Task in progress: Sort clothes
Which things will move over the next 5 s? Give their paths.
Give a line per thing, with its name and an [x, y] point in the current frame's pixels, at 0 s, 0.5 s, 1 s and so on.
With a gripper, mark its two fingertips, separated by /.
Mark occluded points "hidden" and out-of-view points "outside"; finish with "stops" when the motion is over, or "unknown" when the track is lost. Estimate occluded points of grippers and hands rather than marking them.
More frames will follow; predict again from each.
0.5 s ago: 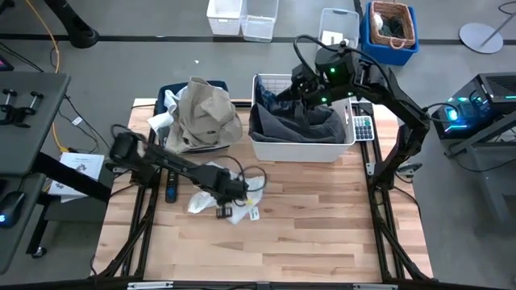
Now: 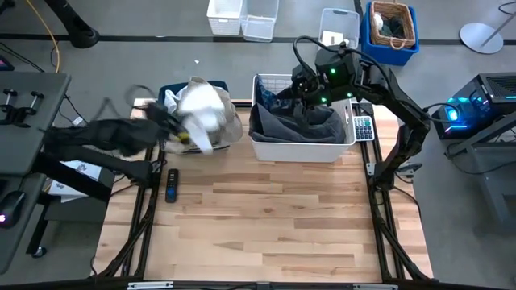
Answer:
white cloth: [200, 115] [200, 118] [199, 121] [197, 124] [192, 125] stops
robot's left gripper: [192, 115]/[192, 115] [183, 122]/[184, 122] [215, 116]/[220, 119] [181, 107]/[193, 113] [178, 109]/[189, 117] [189, 102]/[199, 111] [189, 113]/[190, 121] [191, 140]/[191, 141] [196, 147]/[196, 147] stops
robot's right gripper: [272, 112]/[275, 100] [271, 109]/[274, 97] [271, 113]/[274, 102] [272, 117]/[275, 105] [271, 112]/[274, 100] [273, 114]/[276, 103] [319, 144]/[321, 136] [320, 160]/[320, 160] [317, 173]/[317, 173] [323, 165]/[323, 165] [318, 171]/[318, 171]

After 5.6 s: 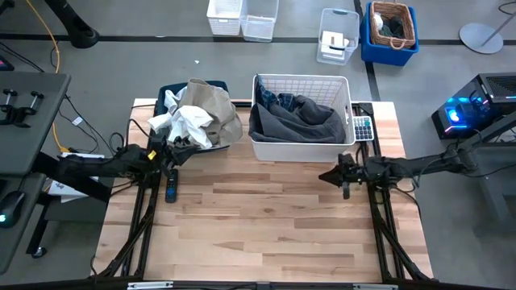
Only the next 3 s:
robot's left gripper: [197, 149]/[197, 149] [202, 158]/[202, 158] stops

